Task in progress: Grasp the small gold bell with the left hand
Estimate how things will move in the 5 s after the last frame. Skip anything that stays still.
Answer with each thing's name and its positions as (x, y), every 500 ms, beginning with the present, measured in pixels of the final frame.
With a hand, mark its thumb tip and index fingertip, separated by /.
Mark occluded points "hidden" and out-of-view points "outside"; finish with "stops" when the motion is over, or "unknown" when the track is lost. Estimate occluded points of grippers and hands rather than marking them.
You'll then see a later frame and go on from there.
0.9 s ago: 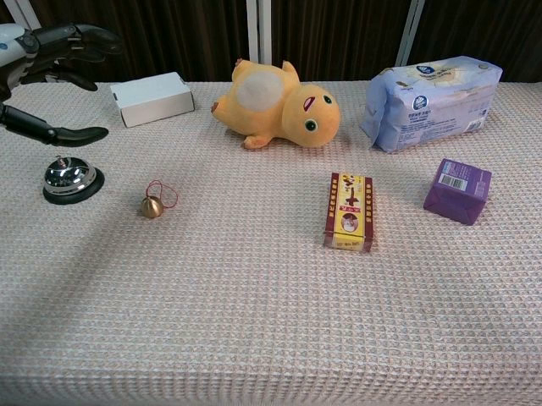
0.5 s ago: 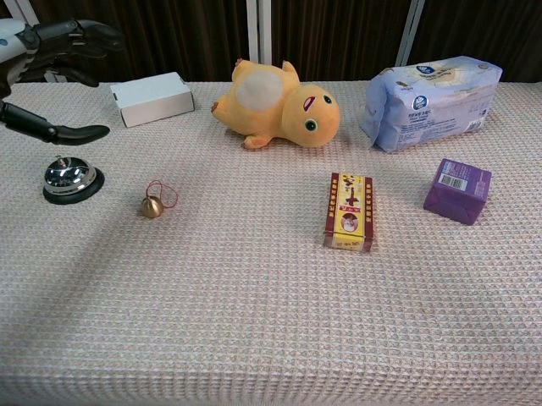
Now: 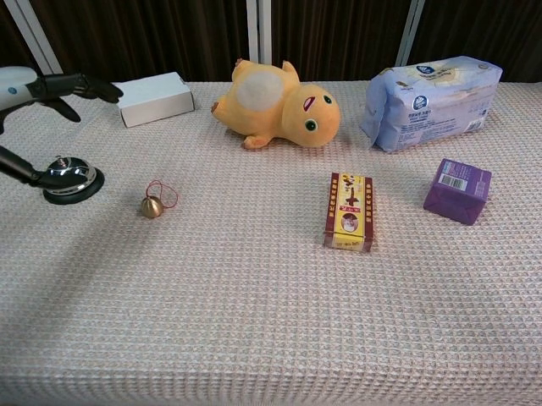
small gold bell with red string: (152, 206) (152, 206) (152, 206) (152, 206) (152, 206) (152, 207) (152, 208) (152, 208) (152, 207) (153, 200) (174, 171)
left robot hand: (86, 179)/(123, 95) (104, 245)/(125, 197) (119, 223)/(135, 191) (132, 208)/(147, 189) (141, 206)/(151, 192) (144, 203)/(151, 195) (147, 201)/(151, 196) (150, 199)/(151, 195) (150, 197)/(150, 194) (151, 189)/(151, 186) (167, 160)/(166, 155)

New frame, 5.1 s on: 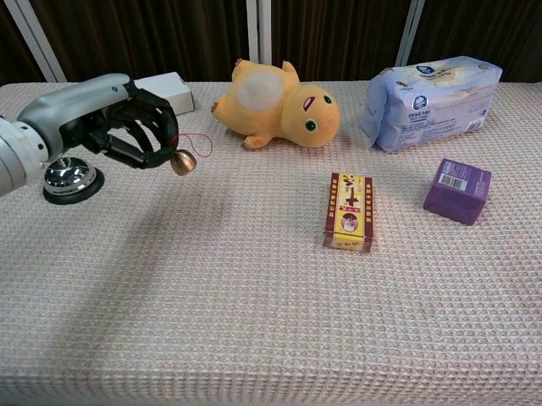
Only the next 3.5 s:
small gold bell with red string: (183, 162) (159, 129) (152, 185) (156, 202) (155, 205) (152, 206) stops
left robot hand: (174, 150)/(173, 145) (152, 123)/(152, 117) (157, 176)/(156, 172) (153, 193)/(152, 189) (152, 196)/(151, 192) (151, 199)/(151, 195) (150, 200)/(171, 173) outside

